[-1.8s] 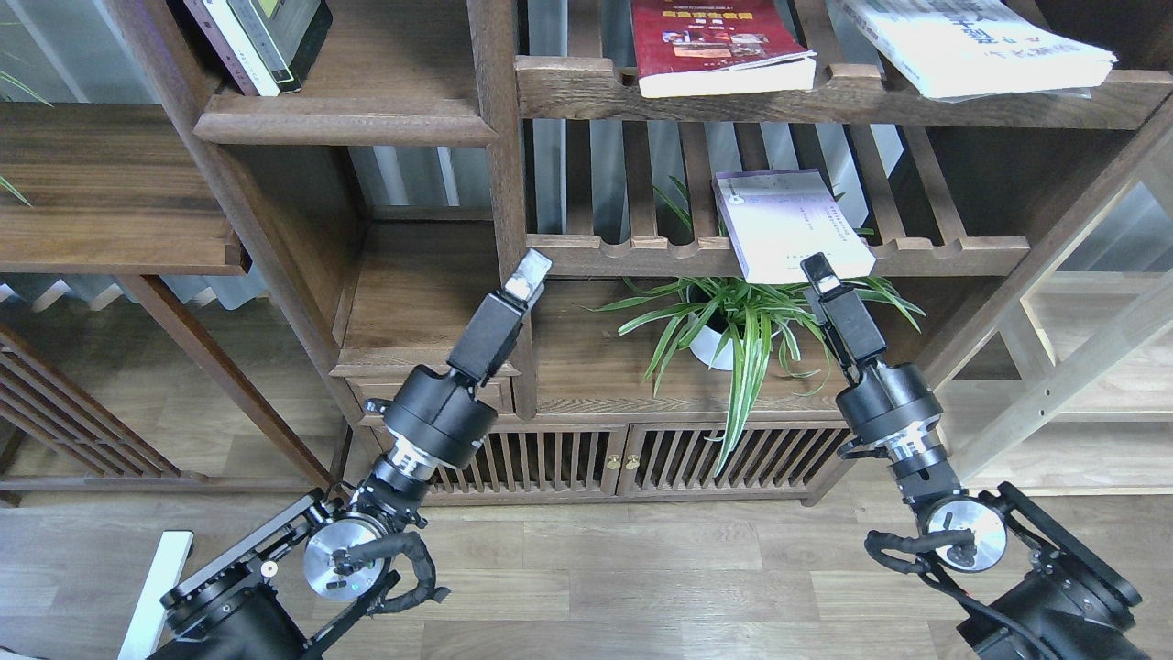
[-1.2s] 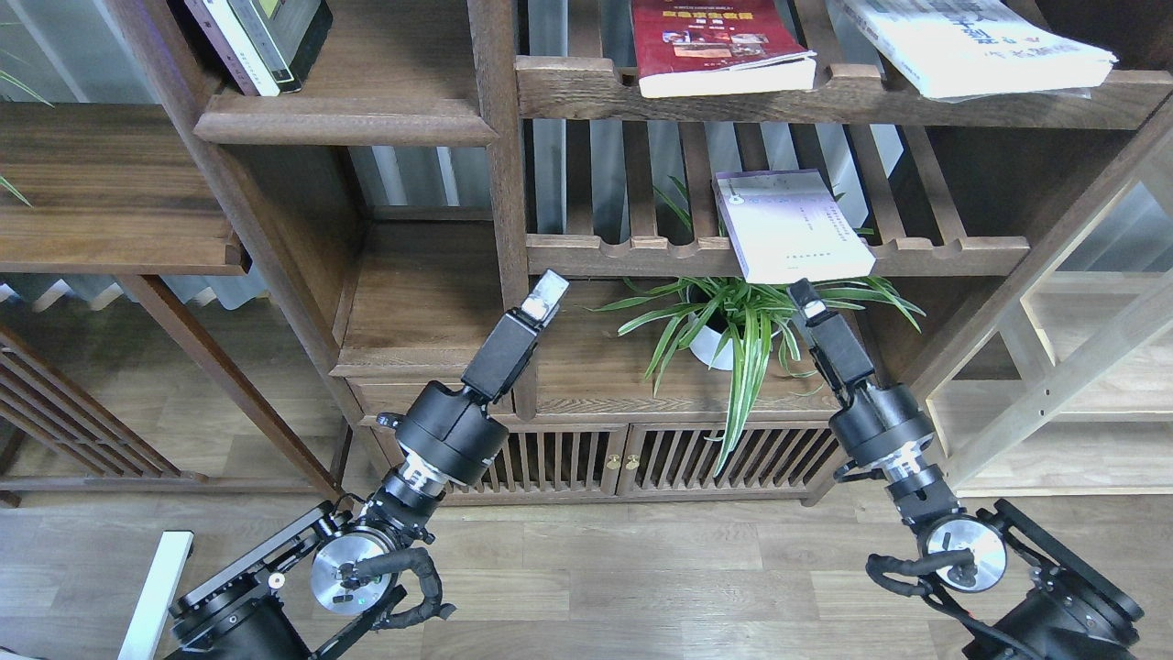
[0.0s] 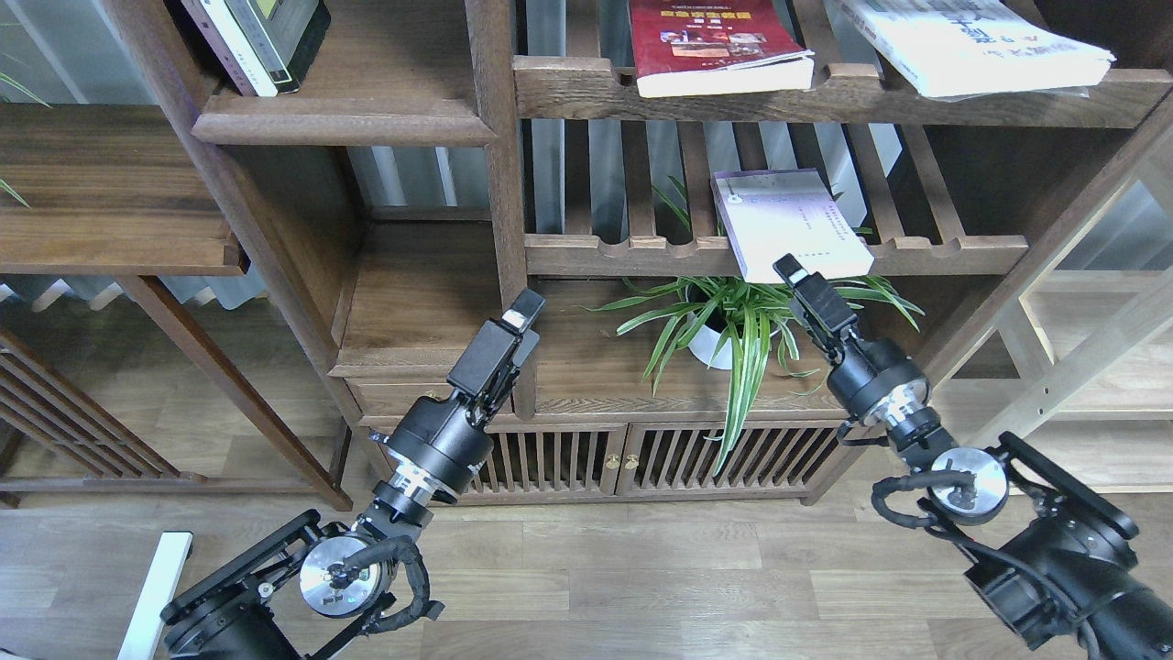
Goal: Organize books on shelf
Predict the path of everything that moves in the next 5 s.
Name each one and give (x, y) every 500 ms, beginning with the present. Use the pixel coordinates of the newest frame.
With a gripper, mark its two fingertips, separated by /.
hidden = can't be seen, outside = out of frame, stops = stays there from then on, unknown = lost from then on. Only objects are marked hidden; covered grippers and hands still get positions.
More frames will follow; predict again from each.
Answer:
robot's left gripper: (506, 292)/(583, 344) (491, 294)/(568, 344) (483, 303)/(560, 350) (480, 305)/(558, 352) stops
robot's right gripper: (823, 264)/(757, 308) (830, 291)/(765, 327) (841, 271)/(775, 302) (868, 264)/(799, 289) (854, 252)/(787, 276) (838, 250)/(785, 270) (844, 249)/(792, 268) (838, 249)/(795, 265) (833, 257)/(791, 272) (833, 243)/(795, 257) (816, 247)/(796, 254)

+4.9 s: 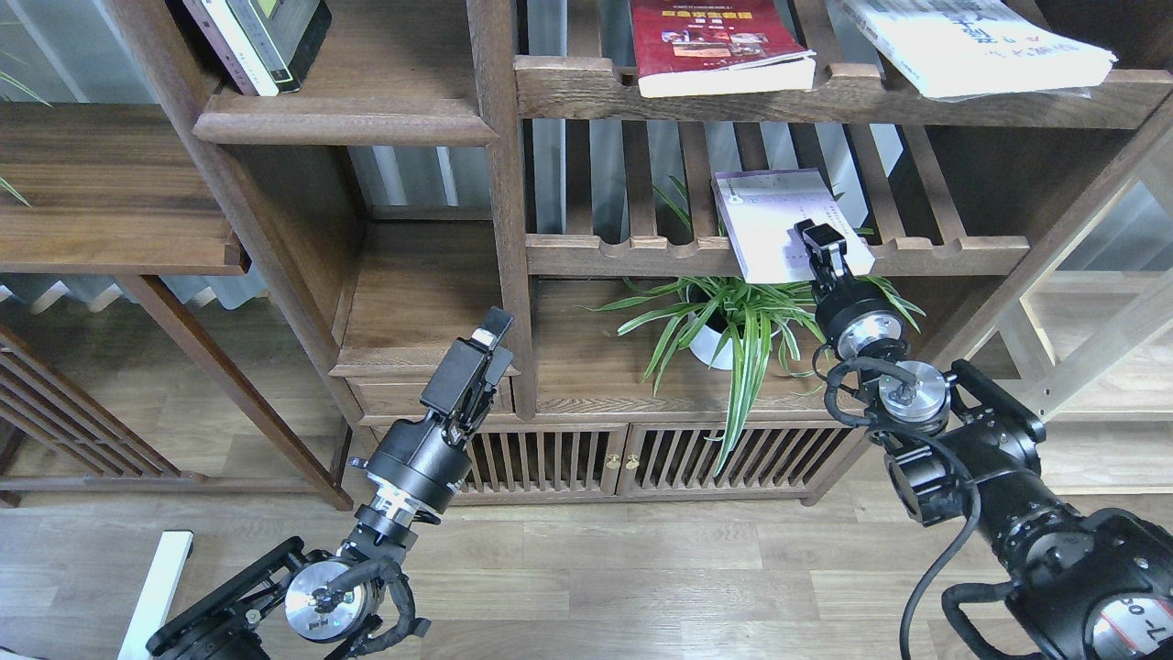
pale lavender book: (792, 226) (789, 216) (789, 214) (794, 249) (795, 278) (794, 301) (782, 317) (754, 331) (674, 343) (613, 352) (599, 359)
robot's left gripper: (478, 311)/(556, 358) (482, 313)/(559, 360) (496, 276)/(574, 329) (521, 273)/(594, 335) (537, 278)/(608, 345) (539, 288)/(609, 355) (546, 297)/(613, 361) (531, 294)/(589, 356) (536, 295)/(594, 359) (545, 298)/(602, 363) (564, 315)/(609, 369)
robot's right gripper: (821, 247)/(795, 256) (808, 241)/(803, 242) (813, 241)/(809, 243) (814, 287)/(811, 288) (815, 330)/(811, 331) (814, 334)/(811, 335) (806, 353)/(802, 354) (785, 356)/(782, 357) (689, 365)/(685, 367) (639, 378)/(635, 380) (619, 384)/(615, 386)

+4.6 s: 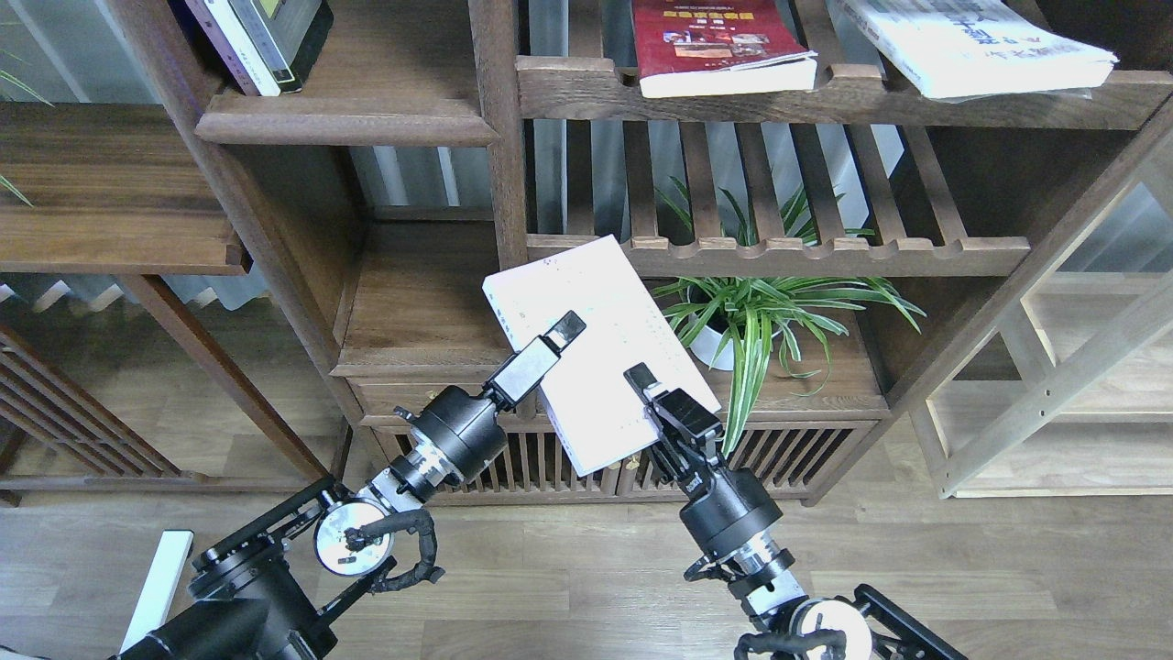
pale lavender book: (599, 354) (599, 359) (597, 360) (594, 363) (593, 362) (590, 363) (533, 372) (447, 302) (311, 200) (208, 144) (205, 102)
robot's left gripper: (546, 303)/(604, 368) (567, 317)/(607, 362) (577, 333)/(588, 346) (583, 341)/(584, 342) (579, 337)/(580, 338) (578, 335)/(580, 336) (522, 344)/(523, 345) (447, 274)/(448, 275) (315, 169)/(316, 171) (216, 118)/(218, 120) (216, 76)/(217, 78)
robot's right gripper: (628, 377)/(625, 379) (619, 384)/(615, 386) (616, 385)/(611, 388) (628, 377)/(604, 391) (645, 376)/(595, 408) (706, 351)/(643, 384) (753, 345)/(687, 374) (783, 336)/(714, 367) (785, 340)/(716, 371) (783, 322)/(714, 355) (779, 316)/(710, 350)

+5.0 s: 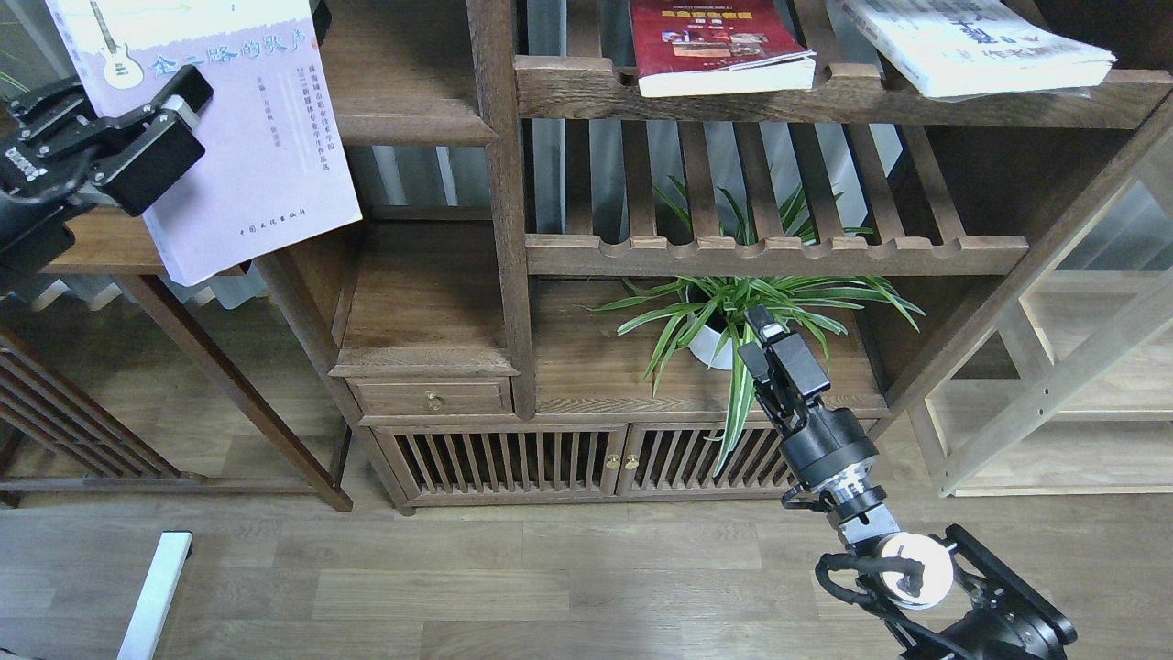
pale lavender book: (205, 101) (211, 64) (217, 27) (224, 4) (247, 0) (289, 0) (261, 0) (315, 0) (308, 0) stops
robot's left gripper: (215, 73)/(217, 75) outside outside outside outside outside outside outside outside outside outside
robot's right gripper: (779, 316)/(710, 350) (778, 305)/(708, 339) (777, 283)/(706, 318) (781, 273)/(710, 308) (782, 272)/(710, 307) (779, 269)/(707, 304) (777, 271)/(705, 306) (777, 266)/(704, 302) (791, 260)/(717, 295) (810, 282)/(737, 317) (818, 280)/(745, 315)

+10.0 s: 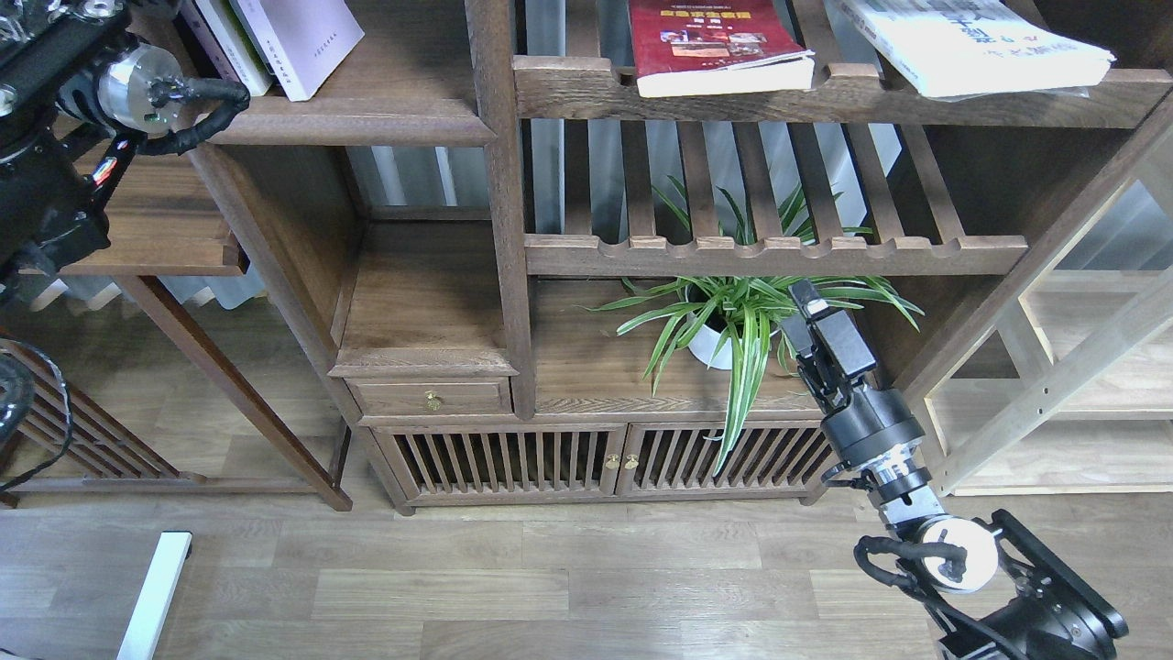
robot's left gripper: outside outside outside/(370, 12) (342, 2)/(439, 80) (391, 68)/(479, 125) (447, 133)/(523, 172) (481, 157)/(554, 194) stops
robot's right gripper: (827, 288)/(754, 321) (864, 245)/(786, 275) (884, 211)/(802, 240) (989, 156)/(895, 175) (1099, 132)/(1004, 140) (1091, 95)/(1005, 101) (1077, 70)/(992, 77) (1032, 67)/(951, 76) (1015, 67)/(952, 73) (1009, 64)/(946, 71) (1007, 59)/(946, 67)

